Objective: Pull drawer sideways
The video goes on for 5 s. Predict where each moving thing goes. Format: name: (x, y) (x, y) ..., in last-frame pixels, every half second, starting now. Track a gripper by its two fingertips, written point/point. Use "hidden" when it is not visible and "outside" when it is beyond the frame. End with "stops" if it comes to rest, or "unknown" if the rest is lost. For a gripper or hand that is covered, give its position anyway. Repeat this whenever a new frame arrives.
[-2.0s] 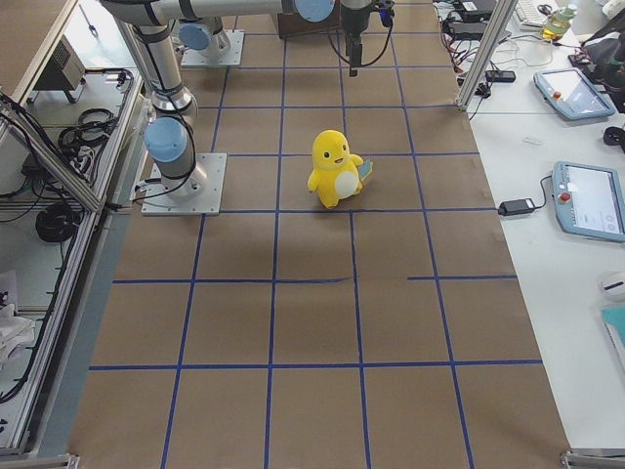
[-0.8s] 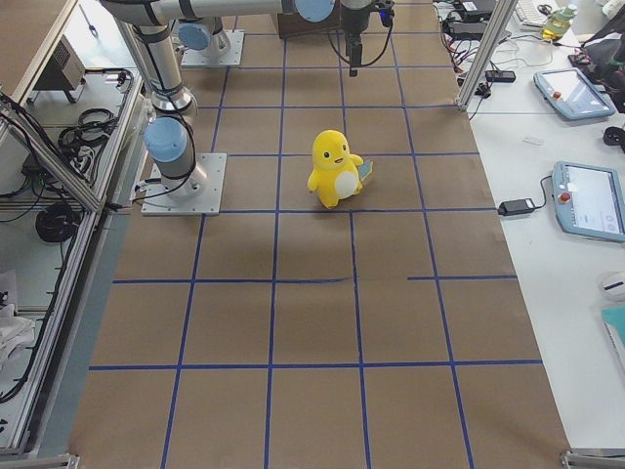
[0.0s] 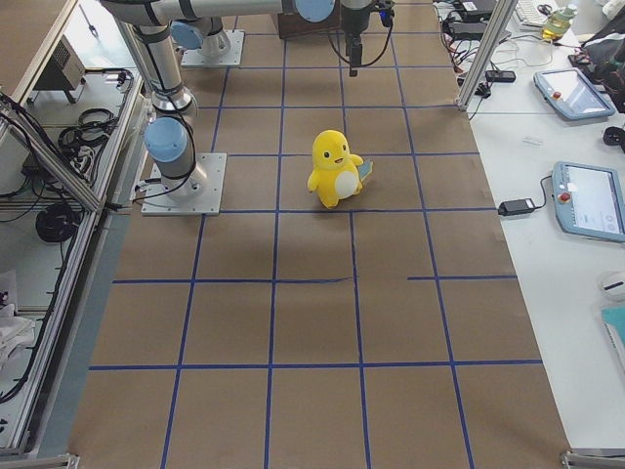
robot's left gripper: outside/(329, 13) (314, 4)/(318, 27) outside/(318, 18) outside/(320, 13) outside/(324, 12) outside/(324, 10) outside/(324, 8) outside/(324, 5) stops

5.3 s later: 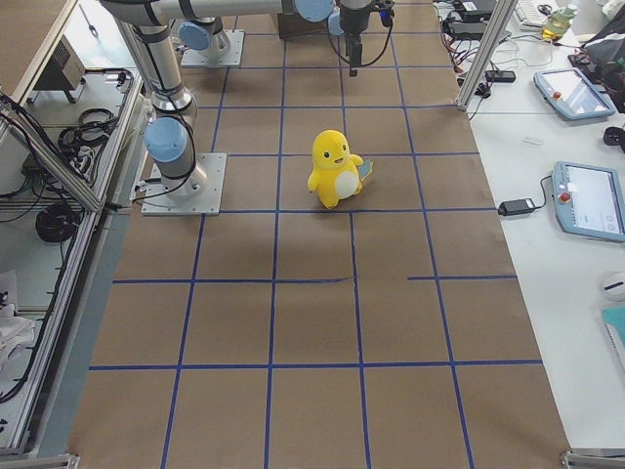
robot's left gripper: outside/(324, 4) outside/(324, 3) outside/(323, 3) outside/(323, 2) outside/(324, 1) outside/(324, 1) outside/(325, 1) outside/(325, 5) (327, 2)/(327, 7) (328, 5)/(328, 10) (329, 7)/(329, 12)

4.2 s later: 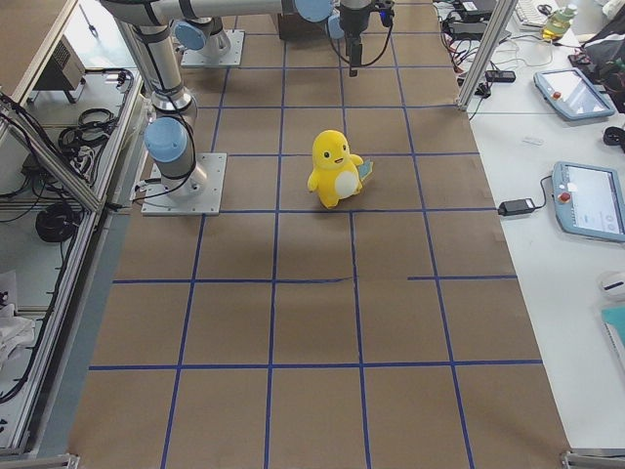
robot's left gripper: (328, 3)/(327, 8) (329, 7)/(328, 12) (330, 7)/(329, 12) (330, 8)/(330, 14) (330, 8)/(329, 17) (332, 10)/(330, 29) (335, 14)/(332, 32) outside/(326, 12) outside stops

